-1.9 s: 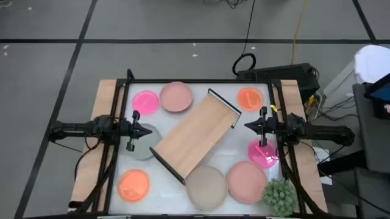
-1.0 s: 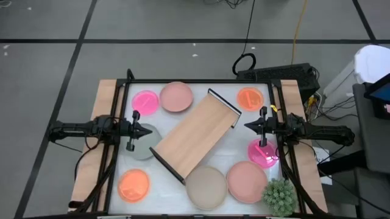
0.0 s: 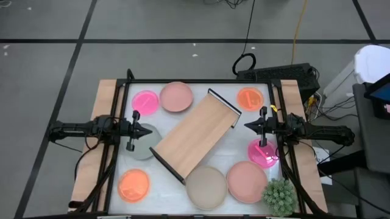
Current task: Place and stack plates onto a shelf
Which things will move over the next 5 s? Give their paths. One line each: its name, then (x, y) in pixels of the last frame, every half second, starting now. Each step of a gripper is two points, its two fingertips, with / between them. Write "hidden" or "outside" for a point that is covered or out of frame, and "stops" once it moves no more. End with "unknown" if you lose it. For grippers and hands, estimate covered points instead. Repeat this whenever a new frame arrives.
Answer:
robot's left gripper: (152, 133)/(152, 133) (152, 133)/(152, 133) (152, 133)/(152, 133) (152, 133)/(152, 133) (152, 133)/(152, 133) (152, 133)/(152, 133) (152, 133)/(152, 133) (152, 131)/(152, 132) (150, 126)/(150, 126) (146, 119)/(146, 119) (153, 124)/(153, 124)
robot's right gripper: (244, 125)/(244, 125) (244, 125)/(244, 125) (244, 125)/(244, 125) (246, 124)/(246, 124) (249, 115)/(249, 115) (250, 108)/(250, 108) (241, 110)/(241, 110) (238, 115)/(238, 115) (238, 120)/(238, 120) (237, 123)/(237, 123) (240, 140)/(240, 140)

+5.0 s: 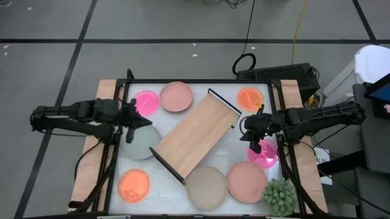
large dusty pink plate: (247, 182) (247, 182) (247, 182) (247, 182) (247, 182) (248, 180) (249, 169) (231, 140) (219, 129) (213, 121) (213, 120)
robot's left gripper: (153, 124)/(153, 124) (152, 136)/(152, 136) (151, 138)/(151, 138) (151, 138)/(151, 138) (151, 137)/(151, 137) (152, 137)/(152, 137) (154, 137)/(154, 137) (153, 143)/(153, 143) (150, 150)/(150, 150) stops
robot's right gripper: (240, 140)/(240, 140) (241, 155)/(241, 155) (240, 165)/(240, 162) (240, 166)/(239, 161) (242, 163)/(241, 162) (246, 160)/(246, 160) (250, 146)/(250, 146) (238, 120)/(238, 120) (225, 104)/(225, 104) (221, 103)/(221, 103) (221, 102)/(221, 101)

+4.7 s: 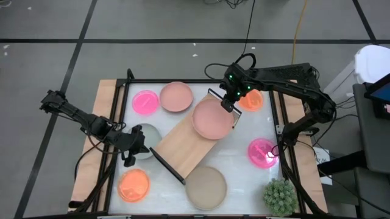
robot's left gripper: (149, 152)/(149, 152) (148, 153)/(148, 153) (147, 155)/(147, 155) (148, 155)/(148, 155) (148, 155)/(148, 156) (148, 155)/(148, 155) (138, 166)/(137, 169) (131, 172)/(131, 175) (128, 164)/(130, 174) (129, 167)/(130, 172) (129, 174)/(130, 174)
robot's right gripper: (221, 102)/(221, 102) (219, 101)/(220, 99) (221, 113)/(221, 111) (216, 121)/(216, 121) (214, 120)/(214, 120) (214, 121)/(214, 121) (216, 134)/(216, 134) (221, 150)/(221, 150) (223, 155)/(223, 155) stops

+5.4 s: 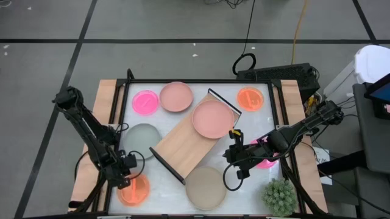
orange plastic plate: (133, 189) (141, 195) (158, 188) (174, 157) (177, 152) (179, 147) (181, 144) (180, 145) stops
robot's left gripper: (130, 174)/(130, 174) (140, 177)/(140, 178) (157, 167)/(157, 167) (169, 138)/(169, 138) (172, 128)/(172, 128) (174, 127)/(174, 127) (173, 129)/(173, 129) (172, 130)/(172, 131) (173, 130)/(173, 130) (173, 129)/(174, 133) (171, 119)/(173, 123)

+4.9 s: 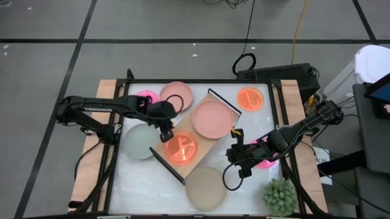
beige plate: (206, 187) (206, 187) (206, 187) (206, 187) (206, 187) (206, 187) (206, 187) (208, 187) (215, 189) (219, 177) (223, 156)
robot's left gripper: (172, 124)/(174, 127) (162, 110)/(164, 114) (157, 107)/(158, 111) (159, 111)/(160, 115) (159, 114)/(159, 118) (158, 117)/(159, 121) (159, 117)/(159, 121) (159, 117)/(160, 121) (156, 118)/(157, 121) (152, 116)/(153, 120) (153, 115)/(154, 119)
robot's right gripper: (225, 154)/(225, 154) (225, 151)/(225, 151) (231, 159)/(231, 159) (228, 178)/(228, 178) (223, 191)/(223, 190) (223, 210)/(219, 204) (222, 203)/(220, 199) (222, 202)/(221, 202) (228, 210)/(228, 210) (233, 210)/(233, 210) (236, 179)/(236, 179)

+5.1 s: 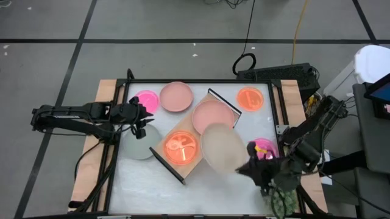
beige plate: (224, 148) (216, 117) (216, 106) (215, 110) (213, 113) (212, 116) stops
robot's left gripper: (153, 115)/(154, 119) (153, 115)/(154, 119) (153, 115)/(154, 119) (153, 115)/(154, 119) (153, 115)/(154, 119) (155, 116)/(156, 120) (156, 116)/(156, 120) (156, 116)/(156, 120) (155, 116)/(156, 120) (154, 110)/(155, 114) (150, 106)/(152, 109)
robot's right gripper: (235, 171)/(235, 171) (224, 139)/(224, 139) (222, 125)/(222, 125) (220, 127)/(220, 127) (219, 131)/(219, 131) (220, 133)/(219, 132) (220, 137)/(220, 136) (220, 137)/(219, 132) (221, 145)/(220, 140) (219, 147)/(220, 142) (219, 151)/(219, 146)

